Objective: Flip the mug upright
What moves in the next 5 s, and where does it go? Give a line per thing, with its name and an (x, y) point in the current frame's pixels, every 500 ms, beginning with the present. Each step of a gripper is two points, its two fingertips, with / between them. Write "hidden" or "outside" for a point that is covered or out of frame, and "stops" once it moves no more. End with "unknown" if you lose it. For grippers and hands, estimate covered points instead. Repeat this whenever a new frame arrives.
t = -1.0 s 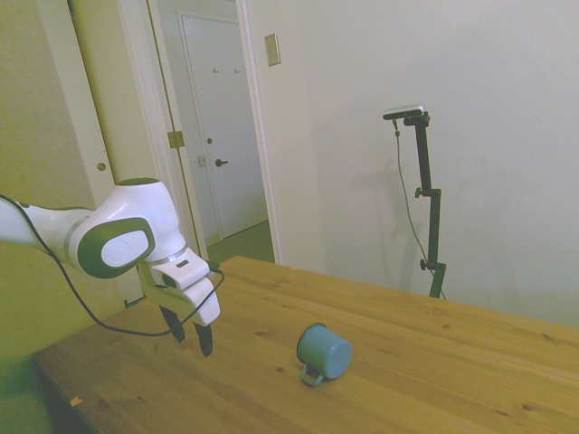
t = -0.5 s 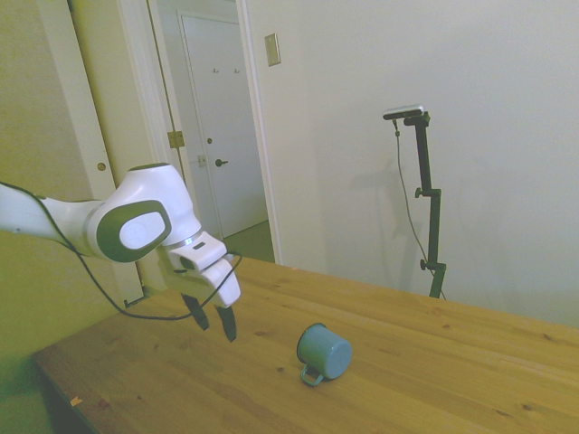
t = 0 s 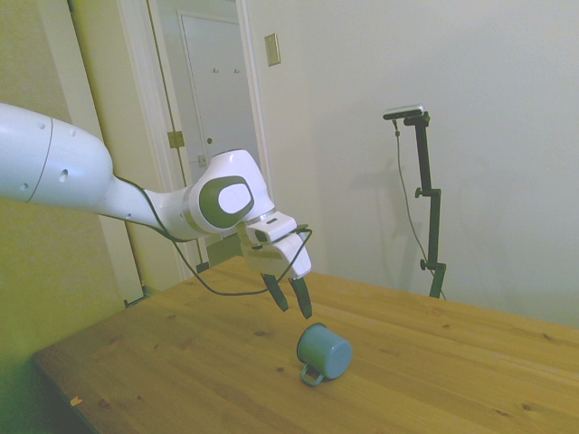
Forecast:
teal mug: (323, 354) (323, 354) (323, 354) (323, 354) (323, 354) (323, 354) (324, 353) (326, 350) (322, 327) (304, 306) (281, 295)
gripper: (300, 317)/(279, 310) (309, 323)/(291, 320) (312, 326)/(301, 332) (323, 325)/(316, 336) (331, 334)/(325, 345) (335, 339)/(328, 350) (334, 341)/(329, 349) (333, 341)/(330, 345) (330, 334)/(330, 334) (319, 290)/(319, 290) (295, 292)/(295, 292)

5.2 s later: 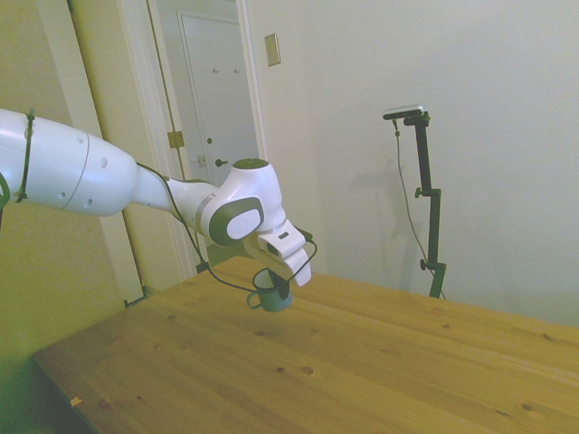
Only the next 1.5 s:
teal mug: (271, 290) (271, 300) (271, 311) (271, 321)
gripper: (285, 296)/(285, 296) (285, 321)/(285, 321) (283, 324)/(283, 324) (283, 319)/(280, 316)

